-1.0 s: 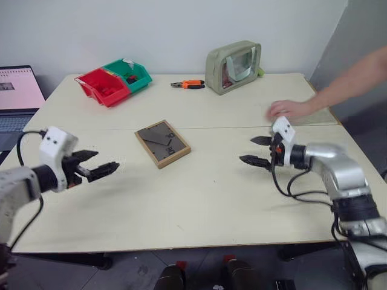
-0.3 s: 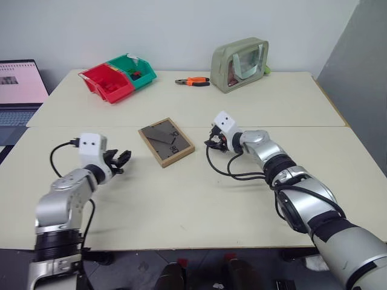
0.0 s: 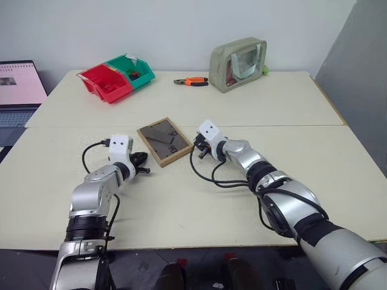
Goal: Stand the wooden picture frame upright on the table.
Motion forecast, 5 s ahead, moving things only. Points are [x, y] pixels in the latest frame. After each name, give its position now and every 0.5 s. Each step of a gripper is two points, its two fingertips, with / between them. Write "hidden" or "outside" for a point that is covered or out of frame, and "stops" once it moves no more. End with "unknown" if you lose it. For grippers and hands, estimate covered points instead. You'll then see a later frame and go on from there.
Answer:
wooden picture frame: [165, 142] [173, 150] [178, 172] [187, 171] [197, 173] [203, 177] [198, 178] [191, 181] [183, 147] [187, 132] [177, 149]
left gripper: [148, 154]/[146, 153] [158, 168]/[157, 167] [155, 211]/[154, 208] [162, 172]/[161, 170] [179, 169]/[178, 166] [180, 196]/[177, 194] [180, 191]/[178, 192] [197, 192]/[193, 197] [190, 166]/[187, 171] [191, 157]/[188, 162] [183, 171]/[180, 176]
right gripper: [194, 144]/[196, 141] [197, 155]/[199, 153] [227, 192]/[228, 189] [210, 168]/[211, 166] [217, 180]/[218, 178] [230, 168]/[232, 166] [219, 172]/[220, 170] [222, 169]/[224, 166] [199, 140]/[204, 131] [183, 145]/[202, 123] [233, 152]/[236, 124]

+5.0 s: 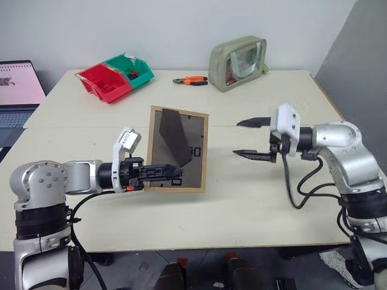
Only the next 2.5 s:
wooden picture frame: [177, 149] [197, 155] [198, 162] [190, 115] [181, 135] [187, 136]
left gripper: [183, 171]/[180, 176] [203, 176]/[199, 181] [195, 167]/[191, 174] [128, 130]/[119, 133] [161, 168]/[135, 158] [158, 166]/[134, 155]
right gripper: [233, 152]/[236, 124] [197, 118]/[200, 129] [204, 137]/[204, 144] [194, 130]/[199, 123] [179, 154]/[188, 145] [181, 167]/[195, 152]

